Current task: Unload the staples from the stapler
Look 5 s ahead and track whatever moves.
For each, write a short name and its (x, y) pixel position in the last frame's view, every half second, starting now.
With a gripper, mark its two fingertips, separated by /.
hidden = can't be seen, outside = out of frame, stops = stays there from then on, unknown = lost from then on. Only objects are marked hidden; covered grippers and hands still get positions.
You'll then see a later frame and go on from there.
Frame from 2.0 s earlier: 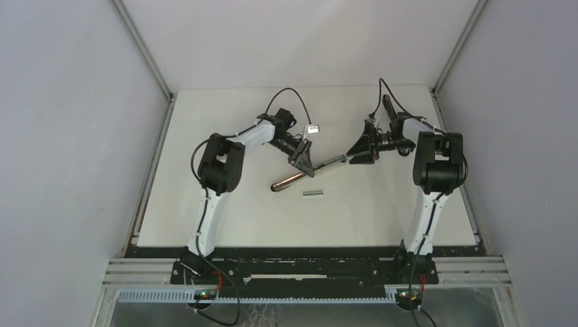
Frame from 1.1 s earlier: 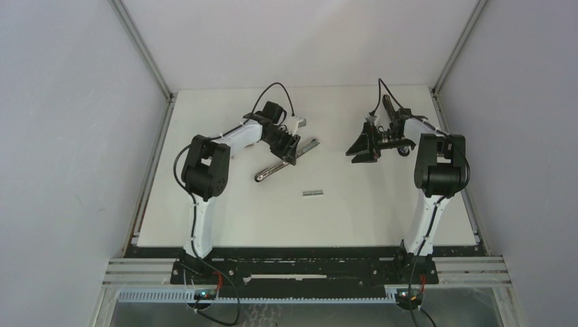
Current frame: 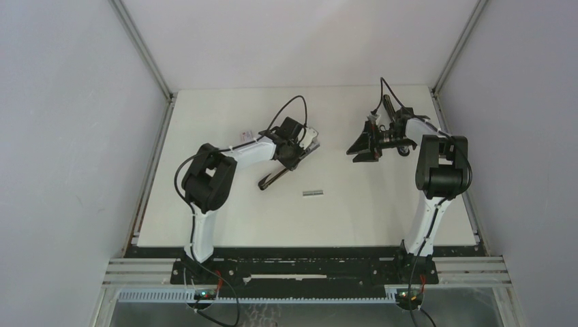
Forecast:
long silver and black stapler: (289, 166) (291, 169) (291, 169) (290, 169) (290, 169) (292, 169) (295, 175) (299, 188) (301, 192) stops
robot's left gripper: (289, 161)/(295, 167) (289, 160)/(298, 168) (291, 162)/(296, 166) (289, 161)/(294, 164) (292, 165)/(296, 168) (297, 165)/(299, 168) (300, 170)/(302, 172) (308, 187)/(309, 189) (310, 192)/(311, 193) stops
robot's right gripper: (347, 153)/(353, 160) (347, 153)/(353, 160) (348, 152)/(354, 160) (348, 152)/(354, 160) (341, 157)/(351, 158) (344, 165)/(353, 152) (341, 183)/(346, 157) (330, 191)/(329, 162) (325, 194)/(322, 169) (320, 197)/(317, 178) (314, 196)/(311, 185)

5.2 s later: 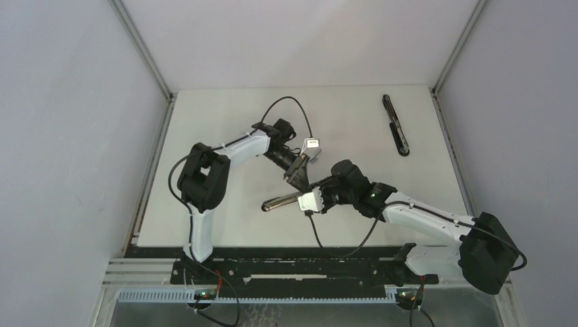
long silver and black stapler: (302, 195) (302, 193) (306, 191) (318, 176) (331, 155) (353, 138) (377, 124) stops
robot's left gripper: (311, 194)/(311, 195) (310, 191)/(310, 194) (298, 174)/(299, 179) (276, 149)/(282, 158) (236, 141)/(251, 149) (213, 156)/(233, 166) (212, 165)/(232, 175) stops
robot's right gripper: (312, 194)/(310, 186) (312, 192)/(311, 187) (316, 190)/(316, 187) (322, 183)/(322, 179) (335, 158)/(336, 155) (353, 143)/(355, 141) (377, 125)/(380, 125) stops

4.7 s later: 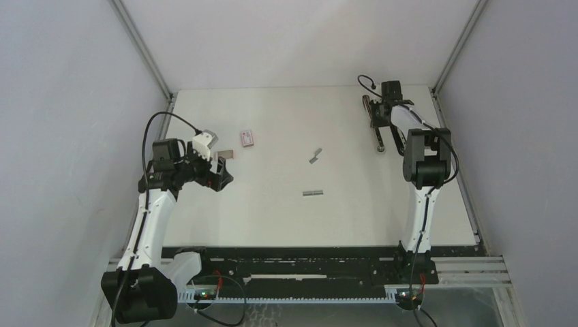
robot's left gripper: (213, 166)/(232, 177) (213, 166)/(232, 177) (213, 166)/(232, 177) (213, 167)/(232, 178) (204, 164)/(226, 173) (199, 152)/(214, 152) (208, 150)/(214, 149) (212, 156)/(218, 155) (215, 156)/(218, 155) (217, 155)/(218, 154) (220, 160)/(221, 160)
robot's right gripper: (375, 126)/(378, 125) (375, 128)/(379, 128) (371, 127)/(383, 126) (360, 115)/(384, 107) (344, 138)/(362, 121) (336, 158)/(351, 135) (337, 158)/(351, 137) (335, 160)/(348, 138) stops

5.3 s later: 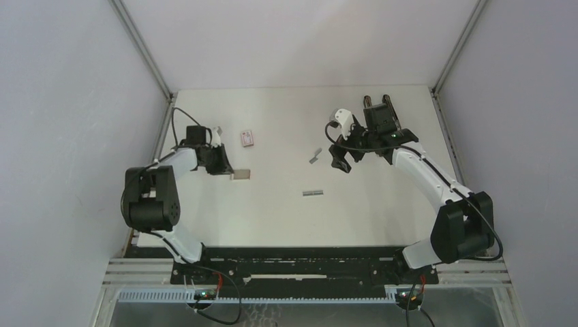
small cardboard staple tray: (240, 174) (252, 176) (255, 176) (258, 176) stops
robot's left gripper: (231, 172)/(233, 171) (242, 175)/(245, 174) (260, 178)/(264, 177) (229, 153)/(240, 152) (186, 163)/(203, 159) stops
robot's right gripper: (332, 165)/(345, 144) (328, 173)/(337, 151) (324, 182)/(330, 160) (311, 186)/(313, 163) (300, 188)/(300, 169) (307, 191)/(307, 174) (308, 191)/(308, 177) (309, 191)/(309, 178) (308, 191)/(307, 181) (306, 189)/(306, 186) (302, 187)/(302, 187)

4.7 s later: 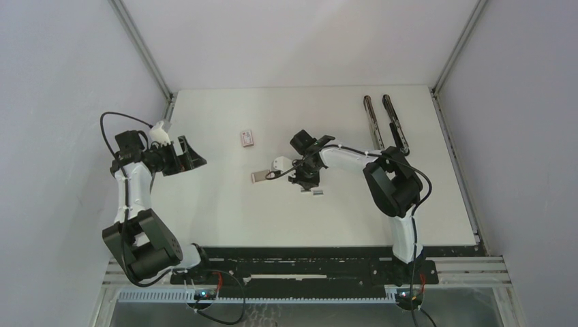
silver staple strip: (305, 191) (301, 187) (291, 169) (278, 150) (269, 162) (263, 170) (263, 174) stops
robot's right gripper: (306, 189)/(306, 188) (300, 185)/(300, 184) (294, 169)/(294, 168) (279, 148)/(279, 148) (270, 158)/(270, 158) (264, 169)/(264, 168) (267, 172)/(267, 172) stops

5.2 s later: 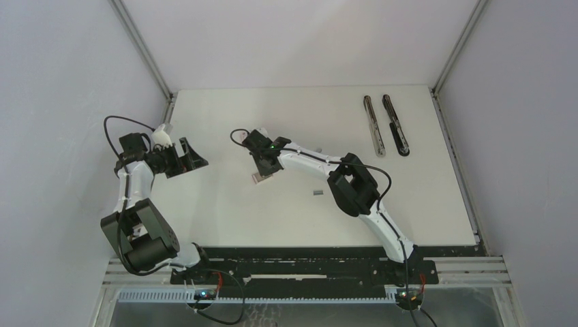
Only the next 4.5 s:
robot's right gripper: (267, 173)/(267, 173) (267, 174)/(268, 174) (267, 175)/(268, 174) (267, 162)/(269, 161) (297, 149)/(299, 148) (319, 181)/(322, 177) (315, 188)/(316, 182) (318, 185)/(320, 178) (336, 156)/(340, 147) (346, 147)/(365, 124)

